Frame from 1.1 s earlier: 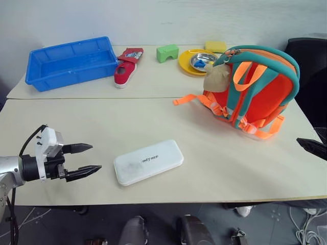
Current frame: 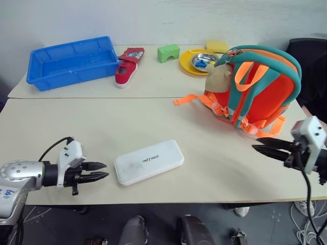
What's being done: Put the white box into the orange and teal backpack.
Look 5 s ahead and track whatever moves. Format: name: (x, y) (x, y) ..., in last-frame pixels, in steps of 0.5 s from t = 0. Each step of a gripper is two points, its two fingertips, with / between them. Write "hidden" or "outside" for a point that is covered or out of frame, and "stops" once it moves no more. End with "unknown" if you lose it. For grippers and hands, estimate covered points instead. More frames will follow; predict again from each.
white box: (149, 162) (156, 159) (173, 152) (177, 147) (177, 148) (180, 147) (176, 139) (165, 120) (152, 101) (154, 87) (157, 74)
orange and teal backpack: (253, 87) (253, 87) (253, 87) (253, 87) (253, 87) (253, 87) (253, 87) (253, 87) (253, 87) (249, 99) (245, 112)
beige plush zipper charm: (218, 78) (218, 78) (218, 78) (218, 78) (218, 78) (218, 78) (218, 78) (218, 78) (218, 78) (215, 94) (212, 110)
left gripper: (107, 166)/(109, 174) (122, 161)/(122, 164) (139, 148)/(139, 151) (146, 141)/(146, 144) (135, 145)/(135, 149) (157, 146)/(153, 149) (167, 137)/(163, 141) (155, 121)/(151, 126) (142, 105)/(139, 110) (141, 94)/(139, 99) (141, 82)/(139, 88)
right gripper: (251, 146)/(256, 139) (213, 145)/(214, 143) (208, 153)/(209, 151) (208, 152)/(209, 150) (210, 153)/(211, 152) (211, 153)/(212, 151) (218, 146)/(223, 143) (234, 131)/(249, 127) (236, 109)/(255, 105) (237, 122)/(256, 114) (238, 136)/(257, 123)

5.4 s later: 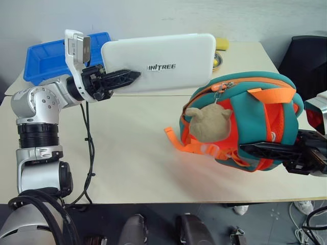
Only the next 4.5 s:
white box: (159, 63) (159, 80) (171, 76) (190, 101) (225, 111) hidden hidden hidden hidden hidden
orange and teal backpack: (242, 121) (244, 121) (250, 126) (255, 127) (249, 124) (247, 126) (250, 128) (248, 130) (253, 130) (252, 130)
beige plush zipper charm: (209, 122) (213, 121) (216, 124) (217, 123) (203, 120) (196, 107) (198, 99) (182, 107) (178, 127) (171, 135)
left gripper: (141, 73)/(138, 80) (141, 88)/(138, 92) (153, 84)/(150, 89) (177, 108)/(175, 104) (209, 121)/(208, 109) (184, 120)/(179, 97) (201, 106)/(195, 82) (184, 110)/(181, 97) (181, 132)/(179, 120) (170, 141)/(169, 127)
right gripper: (239, 146)/(258, 130) (239, 147)/(258, 131) (242, 157)/(261, 140) (244, 152)/(263, 136) (229, 145)/(248, 129) (226, 150)/(245, 134) (227, 150)/(246, 135) (225, 153)/(244, 137) (235, 153)/(254, 140) (249, 162)/(271, 155)

